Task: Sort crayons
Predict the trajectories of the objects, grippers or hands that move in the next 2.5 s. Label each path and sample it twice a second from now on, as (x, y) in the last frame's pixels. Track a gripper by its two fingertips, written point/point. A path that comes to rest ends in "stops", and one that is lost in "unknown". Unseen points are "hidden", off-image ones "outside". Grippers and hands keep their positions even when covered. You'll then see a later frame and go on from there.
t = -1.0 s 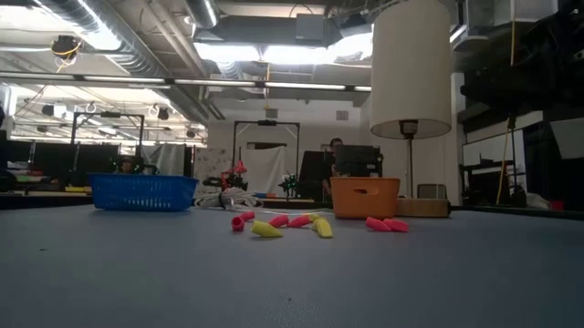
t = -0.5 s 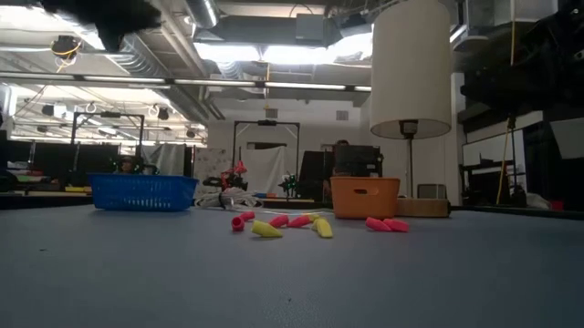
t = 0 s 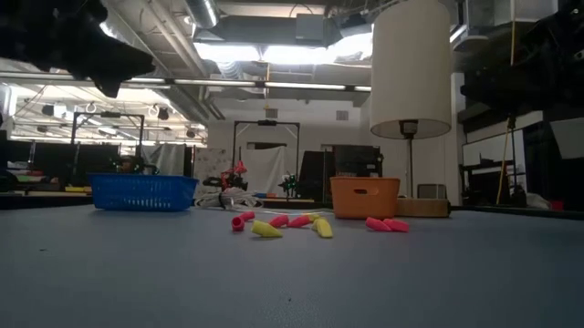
robot's left gripper: (156, 66)/(151, 58) (146, 47)/(140, 41) (152, 64)/(147, 59) (154, 77)/(150, 72) stops

